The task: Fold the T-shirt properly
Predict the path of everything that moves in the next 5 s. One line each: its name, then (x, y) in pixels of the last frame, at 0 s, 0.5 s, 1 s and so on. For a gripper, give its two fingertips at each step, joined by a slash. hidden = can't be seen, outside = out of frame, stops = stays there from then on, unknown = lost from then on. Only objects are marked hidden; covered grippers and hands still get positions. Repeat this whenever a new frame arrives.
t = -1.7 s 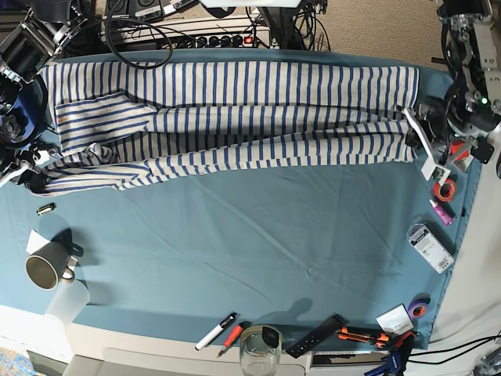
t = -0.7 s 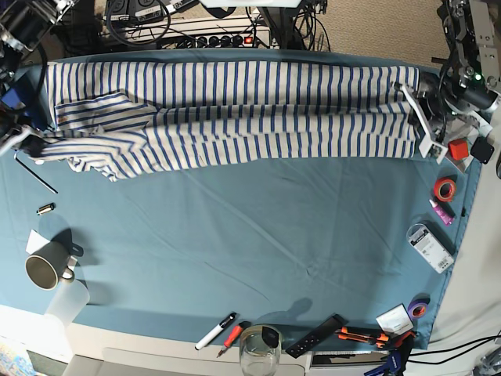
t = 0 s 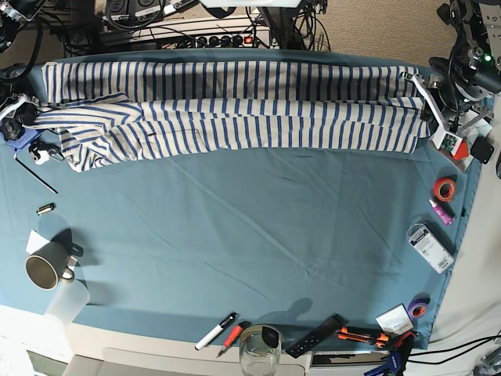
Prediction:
blue and white striped T-shirt: (224, 110) (223, 109) (223, 109) (223, 109) (223, 109) (223, 109) (223, 109) (223, 109) (219, 109) (212, 109) (200, 110)
robot's left gripper: (425, 121)/(424, 121) (430, 104)/(411, 96) (428, 115)/(408, 106) (415, 111)/(393, 105) (418, 108)/(396, 105) (413, 107)/(394, 105) (409, 103)/(401, 102) (409, 103)/(400, 102) (410, 110)/(407, 109) (372, 123)/(369, 121) (319, 107)/(316, 104)
robot's right gripper: (35, 111)/(34, 111) (40, 113)/(31, 112) (46, 125)/(37, 125) (47, 121)/(33, 121) (47, 124)/(33, 124) (45, 134)/(31, 134) stops

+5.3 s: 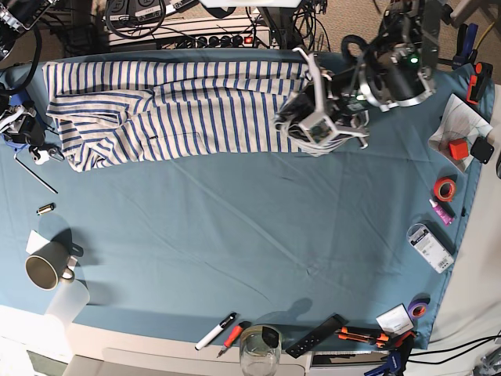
blue and white striped T-shirt: (189, 110) (175, 110) (167, 110) (162, 110) stops
robot's left gripper: (283, 119)/(281, 116) (227, 118)/(225, 115) (186, 104)/(184, 101) (178, 119)/(176, 116) (162, 119)/(150, 98) (205, 106)/(195, 91) (232, 124)/(213, 105) (219, 114)/(215, 109) (203, 116)/(202, 116) (175, 134)/(175, 134) (174, 132)/(174, 131)
robot's right gripper: (45, 134)/(31, 134) (53, 131)/(39, 130) stops

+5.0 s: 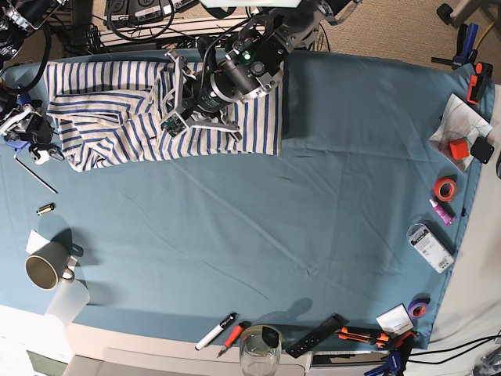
robot's left gripper: (174, 132)/(174, 131) (177, 134)/(177, 133) (227, 206)/(227, 206) (231, 232)/(231, 232) (232, 219)/(232, 219) (233, 216)/(233, 216) (233, 216)/(233, 216) (232, 216)/(232, 216) (232, 217)/(232, 217) (223, 211)/(223, 211) (223, 211)/(223, 211)
robot's right gripper: (52, 132)/(38, 132) (52, 132)/(38, 132) (52, 140)/(38, 140) (48, 133)/(33, 131) (47, 135)/(32, 133) (46, 136)/(31, 135) (46, 136)/(31, 135) (44, 127)/(28, 125) (46, 119)/(30, 117) (46, 119)/(30, 117) (44, 125)/(28, 123)

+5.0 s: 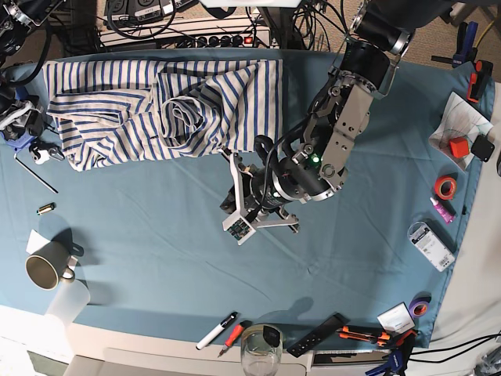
robot's left gripper: (223, 211)/(223, 211) (217, 207)/(217, 207) (195, 162)/(195, 161) (217, 157)/(211, 148) (204, 152)/(195, 138) (192, 146)/(184, 130) (201, 161)/(192, 145) (193, 153)/(184, 139) (185, 149)/(184, 147) (163, 183)/(162, 181) (165, 203)/(164, 201)
robot's right gripper: (44, 125)/(28, 123) (42, 137)/(27, 135) stops

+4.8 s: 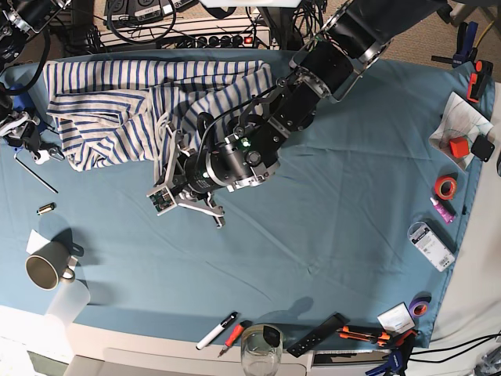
robot's left gripper: (158, 193)/(157, 192) (167, 206)/(166, 205) (172, 210)/(161, 195) (172, 210)/(161, 195) (172, 209)/(161, 195) (174, 208)/(163, 194) stops

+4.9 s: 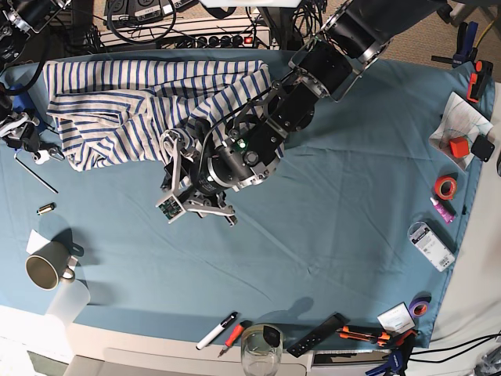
robot's left gripper: (175, 207)/(164, 193) (174, 205)/(163, 191) (174, 205)/(163, 191) (171, 207)/(161, 194) (211, 230)/(198, 220) (227, 211)/(218, 204) (202, 214)/(195, 207) (161, 196)/(154, 188) (176, 216)/(169, 208) (236, 256)/(229, 250) (252, 242)/(246, 237)

